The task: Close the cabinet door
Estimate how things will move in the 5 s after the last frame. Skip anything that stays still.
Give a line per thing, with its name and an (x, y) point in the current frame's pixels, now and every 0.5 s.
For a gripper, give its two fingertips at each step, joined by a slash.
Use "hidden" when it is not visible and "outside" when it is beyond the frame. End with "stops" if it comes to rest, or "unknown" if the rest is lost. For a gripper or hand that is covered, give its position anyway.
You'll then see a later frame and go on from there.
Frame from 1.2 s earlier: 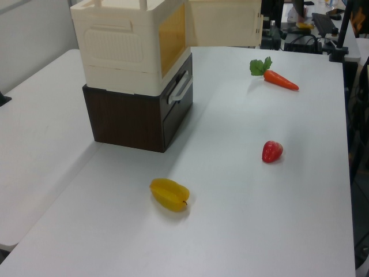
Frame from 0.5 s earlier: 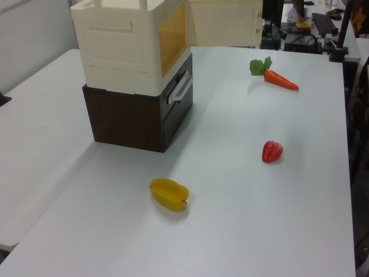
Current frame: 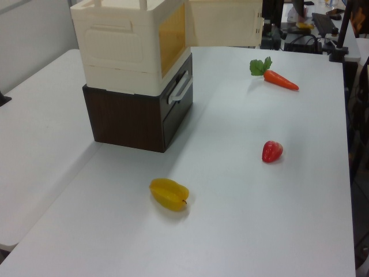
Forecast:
cream cabinet door: (225, 22) (226, 22) (227, 22) (227, 22) (227, 23) (224, 27) (215, 33) (201, 37) (180, 38) (175, 36) (175, 36)
gripper: (274, 25)/(268, 33) (279, 29)/(277, 34) (300, 22)/(300, 22) (296, 10)/(296, 10) (260, 16)/(261, 16) (249, 20)/(249, 21) (236, 28)/(236, 28) (210, 35)/(210, 35) (183, 37)/(183, 37) (174, 35)/(174, 35) (185, 43)/(185, 43)

